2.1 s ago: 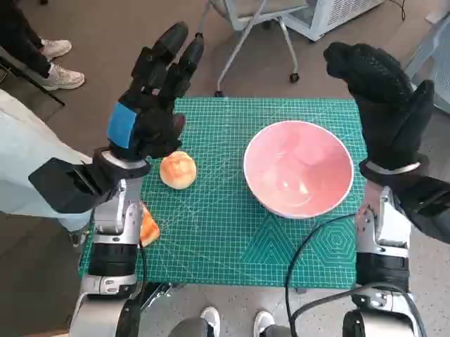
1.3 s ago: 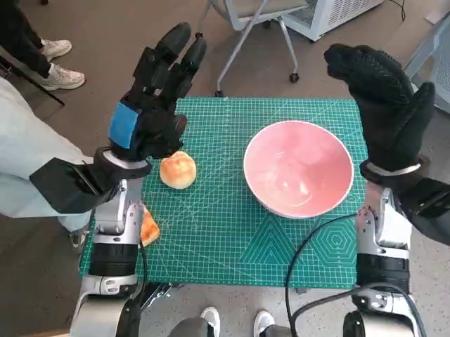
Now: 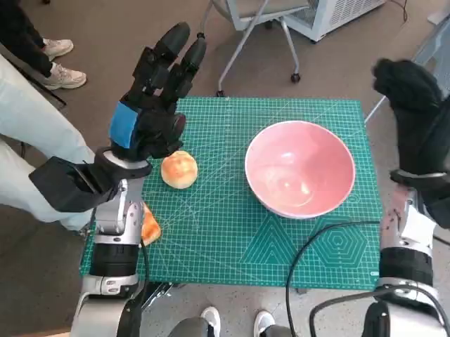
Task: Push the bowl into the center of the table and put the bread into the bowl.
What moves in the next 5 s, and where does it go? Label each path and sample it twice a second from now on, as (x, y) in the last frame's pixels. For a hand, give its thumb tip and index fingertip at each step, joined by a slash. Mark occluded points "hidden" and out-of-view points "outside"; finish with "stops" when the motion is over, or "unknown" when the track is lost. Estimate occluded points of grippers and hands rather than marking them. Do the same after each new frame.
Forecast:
pink bowl: (298, 169) (298, 169) (298, 169) (294, 169) (273, 167) (255, 165) (245, 166) stops
left robot hand: (181, 118)/(186, 26) (179, 116)/(181, 23) (174, 117)/(177, 24) (166, 122)/(167, 28) (152, 130)/(149, 35) (141, 135)/(134, 41) (137, 137)/(125, 41) (146, 132)/(137, 34) (155, 126)/(148, 27) (163, 122)/(161, 20) (168, 127)/(174, 22)
right robot hand: (449, 97)/(378, 65) (449, 111)/(397, 91) (419, 126)/(384, 117) (388, 136)/(356, 126) (369, 129)/(335, 120) (353, 120)/(319, 112) (343, 115)/(309, 108) (360, 103)/(305, 90) (377, 91)/(301, 71) (391, 83)/(298, 57) (391, 89)/(296, 62)

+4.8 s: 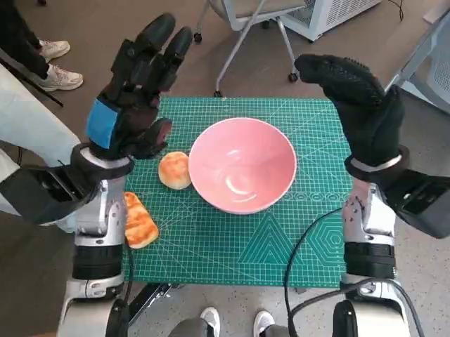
long ridged bread roll: (136, 220) (136, 220) (136, 220) (136, 220) (136, 220) (136, 220) (136, 220) (136, 220) (137, 219) (132, 206) (125, 186)
left robot hand: (167, 123)/(170, 17) (168, 132)/(180, 30) (120, 187)/(144, 101) (111, 216)/(149, 144) (103, 239)/(153, 180) (112, 236)/(159, 186) (121, 241)/(165, 199) (131, 244)/(172, 205) (136, 242)/(169, 217) (134, 230)/(164, 208) (128, 210)/(157, 184)
right robot hand: (395, 88)/(300, 61) (385, 91)/(292, 65) (399, 85)/(302, 58) stops

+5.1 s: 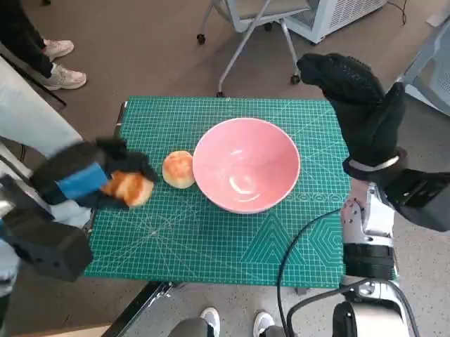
long ridged bread roll: (123, 182) (148, 136) (217, 126) (236, 133) (244, 138) (251, 170) (242, 182) (251, 177) stops
left robot hand: (127, 206)/(155, 179) (150, 161)/(185, 131) (214, 150)/(255, 128) (233, 156)/(270, 139) (237, 160)/(282, 134) (226, 169)/(283, 123) (194, 175)/(251, 105) (169, 181)/(213, 106) (158, 179)/(193, 105) (165, 180)/(193, 110) (168, 180)/(194, 119)
right robot hand: (399, 84)/(302, 60) (403, 86)/(306, 61) (404, 84)/(307, 60) (409, 88)/(312, 63) (413, 91)/(316, 64) (413, 93)/(316, 64) (413, 93)/(316, 65) (411, 92)/(315, 65) (409, 91)/(313, 65) (406, 90)/(311, 66) (413, 90)/(314, 65)

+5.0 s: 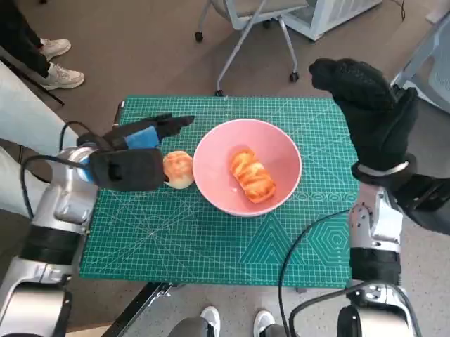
round bread bun: (178, 170) (178, 170) (178, 170) (178, 170) (178, 170) (178, 170) (165, 151) (167, 111) (205, 110) (237, 140) (241, 151)
left robot hand: (168, 180)/(194, 119) (170, 183)/(195, 127) (172, 187)/(193, 134) (177, 192)/(196, 144) (183, 187)/(198, 146) (182, 186)/(195, 152) (166, 168)/(182, 138) (162, 131)/(184, 93) (200, 131)/(225, 92) (231, 157)/(258, 124) (234, 169)/(265, 134)

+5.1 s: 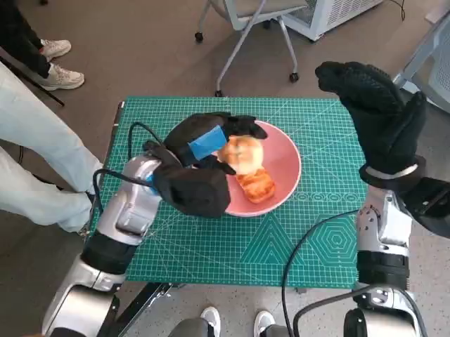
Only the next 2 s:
round bread bun: (242, 154) (260, 164) (273, 167) stops
left robot hand: (234, 172)/(266, 136) (248, 164)/(274, 104) (228, 135)/(240, 48) (195, 128)/(198, 32) (185, 122)/(177, 25)
right robot hand: (420, 93)/(320, 68) (421, 93)/(321, 67) (416, 86)/(318, 58) (420, 80)/(321, 51) (422, 79)/(322, 48)

